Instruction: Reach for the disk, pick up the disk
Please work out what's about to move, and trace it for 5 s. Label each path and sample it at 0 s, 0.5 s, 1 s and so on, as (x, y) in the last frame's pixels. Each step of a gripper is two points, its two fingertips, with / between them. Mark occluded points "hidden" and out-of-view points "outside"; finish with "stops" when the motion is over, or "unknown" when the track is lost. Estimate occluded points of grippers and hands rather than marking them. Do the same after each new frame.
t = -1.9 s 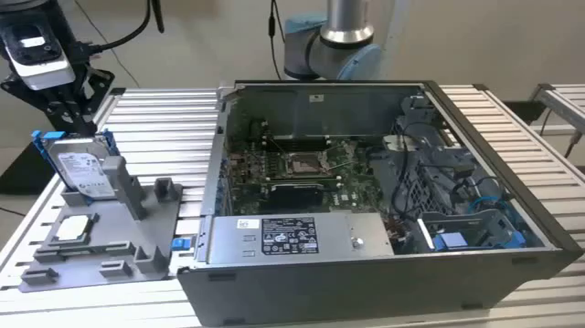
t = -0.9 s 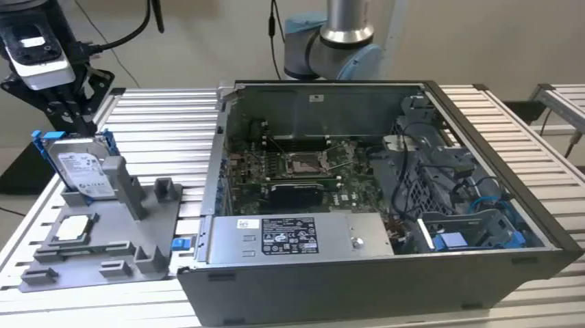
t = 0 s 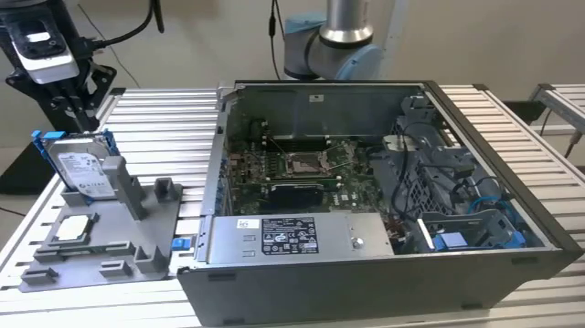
gripper: (95, 129)/(95, 129) (90, 124)/(90, 124) (76, 124)/(76, 124) (62, 124)/(62, 124) (50, 124)/(50, 124) stops

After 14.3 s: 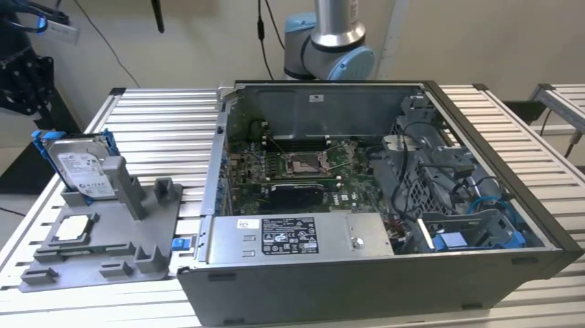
gripper: (51, 130)/(51, 130) (53, 130)/(53, 130) (53, 130)/(53, 130) (62, 108)/(33, 141) (63, 110)/(37, 144) (66, 114)/(41, 148) (69, 118)/(45, 152) (72, 122)/(49, 156) (75, 126)/(53, 160) (78, 130)/(57, 164) (80, 134)/(60, 167)

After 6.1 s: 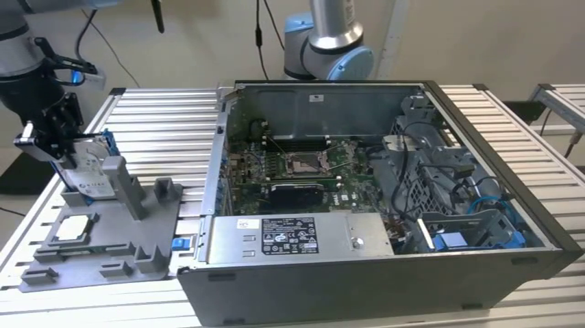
gripper: (84, 141)/(65, 175) (85, 143)/(66, 176) (86, 144)/(67, 177) (86, 144)/(68, 178) (81, 166)/(81, 166) stops

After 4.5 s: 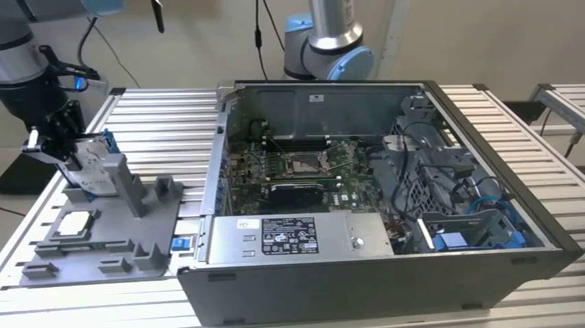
hard disk in blue caddy: (89, 165) (89, 164) (89, 163) (89, 162) (87, 158) (86, 155) (85, 153) (84, 151) stops
gripper: (82, 166)/(82, 166) (82, 165)/(82, 165) (82, 165)/(82, 165) (81, 163)/(81, 163) (79, 160)/(79, 160) (77, 157)/(77, 157) (75, 154)/(75, 154) (74, 153)/(74, 153) (73, 151)/(73, 151) stops

